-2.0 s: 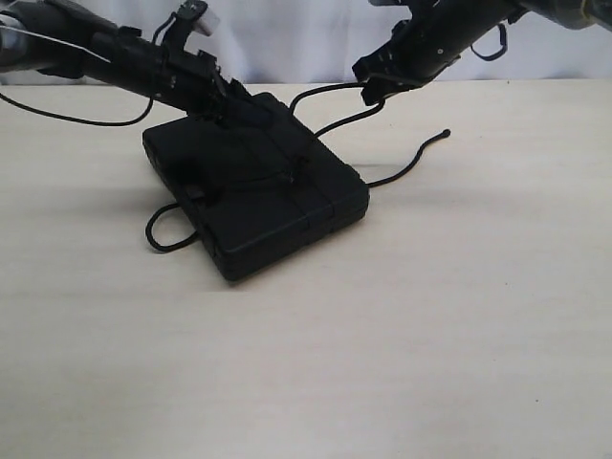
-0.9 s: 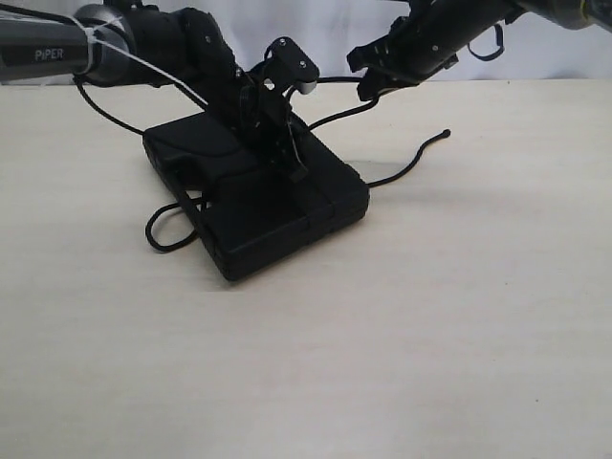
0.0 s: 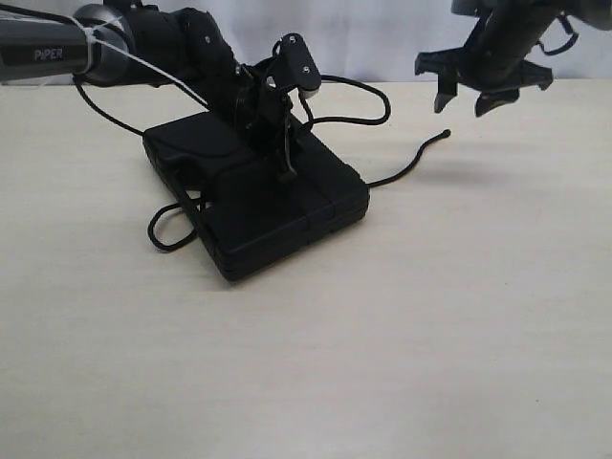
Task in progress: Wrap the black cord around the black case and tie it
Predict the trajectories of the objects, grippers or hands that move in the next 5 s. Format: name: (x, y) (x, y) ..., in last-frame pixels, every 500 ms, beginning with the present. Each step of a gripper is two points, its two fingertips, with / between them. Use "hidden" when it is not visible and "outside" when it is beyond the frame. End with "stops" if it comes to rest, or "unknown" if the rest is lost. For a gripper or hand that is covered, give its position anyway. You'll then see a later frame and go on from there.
black cord: (297, 164) (299, 161) (296, 162) (291, 161) (285, 159) (276, 154) (266, 147) (266, 148) (276, 155) stops
robot's left gripper: (297, 141)/(300, 150) (313, 141)/(315, 150) (302, 148)/(306, 157) (302, 143)/(307, 152) (295, 143)/(301, 150) (278, 129)/(284, 133) (282, 132)/(287, 136) (287, 136)/(292, 139) stops
robot's right gripper: (434, 109)/(474, 113) (421, 144)/(451, 148) (406, 138)/(433, 144) (392, 146)/(415, 147) (401, 148)/(404, 148) (379, 133)/(382, 132) (363, 132)/(365, 129) (345, 110)/(346, 107) (373, 101)/(375, 100) (414, 111)/(443, 110) (400, 152)/(430, 151)

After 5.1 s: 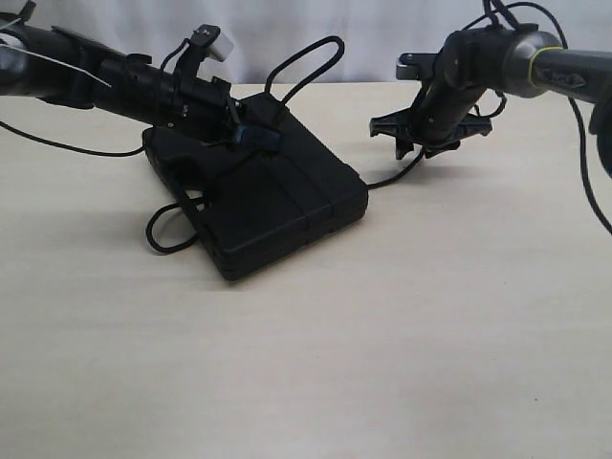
black cord: (274, 154) (274, 154) (272, 155) (272, 157) (270, 157) (269, 163) (270, 169) (276, 173) stops
robot's left gripper: (284, 138)/(288, 141) (284, 138)/(288, 141) (282, 146)/(286, 149) (282, 154)/(287, 157) (287, 159)/(292, 161) (292, 162)/(297, 165) (310, 174)/(313, 177) (317, 181)/(325, 189) (314, 140)/(330, 157) (297, 68)/(322, 67) (321, 87)/(339, 80)
robot's right gripper: (397, 154)/(426, 154) (405, 155)/(428, 156) (401, 126)/(404, 125) (410, 113)/(413, 110) (387, 121)/(389, 118) (369, 138)/(371, 135) (354, 130)/(355, 127) (348, 125)/(350, 123) stops

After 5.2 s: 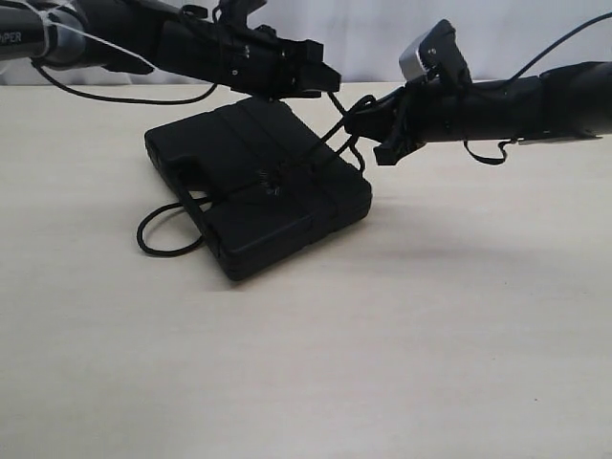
black plastic case: (258, 186) (258, 186) (252, 187) (247, 188) (244, 189) (242, 189) (228, 184) (205, 176) (174, 168) (179, 184) (179, 192)
black cord: (272, 174) (272, 177) (275, 186) (276, 191) (273, 190) (272, 190) (290, 178) (309, 166) (308, 165) (314, 176) (307, 188)
robot's left gripper: (327, 86)/(346, 81) (343, 86)/(344, 86) (361, 37)/(361, 36) (366, 41)/(366, 41) (323, 30)/(348, 34) (154, 143)/(189, 149) (157, 192)/(179, 195) (145, 142)/(158, 143) (100, 145)/(113, 145) (110, 172)/(122, 170) (113, 187)/(125, 185)
robot's right gripper: (344, 125)/(346, 122) (350, 148)/(373, 131) (344, 118)/(374, 82) (334, 128)/(340, 121) (335, 113)/(338, 110) (348, 96)/(351, 93) (349, 94)/(353, 92) (467, 34)/(471, 33) (561, 53)/(565, 52) (581, 100)/(585, 100) (562, 172)/(565, 173)

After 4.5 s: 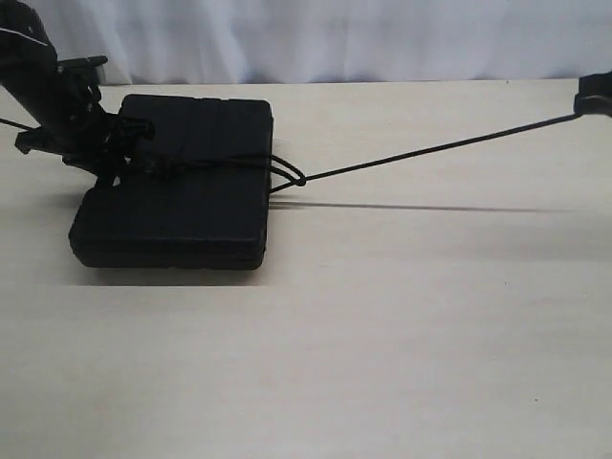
black plastic case: (179, 184) (179, 192) (160, 189) (160, 189) (163, 189) (179, 187) (195, 184) (210, 183) (223, 184) (228, 185) (228, 185)
black cord: (314, 176) (307, 188) (308, 183) (308, 183) (310, 182) (323, 180) (336, 178) (349, 177) (362, 180) (367, 182) (367, 182)
robot's left gripper: (110, 172)/(122, 170) (113, 187)/(125, 185) (98, 184)/(110, 183) (98, 184)/(110, 183) (99, 184)/(110, 183) (112, 183)/(123, 182) (128, 180)/(138, 178) (155, 172)/(165, 170) (159, 157)/(188, 155) (96, 159)/(97, 159) (29, 140)/(30, 140)
robot's right gripper: (581, 100)/(585, 100) (562, 172)/(565, 173) (542, 114)/(583, 116) (303, 166)/(314, 137) (292, 189)/(293, 185) (318, 174)/(320, 171) (359, 172)/(360, 170) (382, 176)/(384, 174) (419, 176)/(453, 151) (445, 110)/(448, 109) (533, 182)/(537, 181)

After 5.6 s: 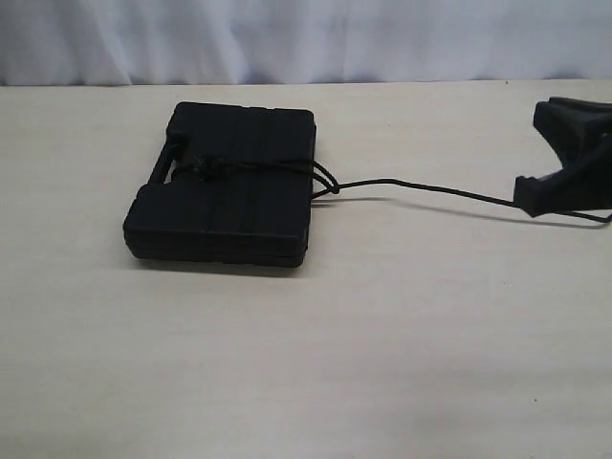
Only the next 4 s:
robot's right gripper: (541, 113)/(546, 111) (536, 149)/(541, 147) (585, 247)/(590, 246) outside outside outside outside outside outside

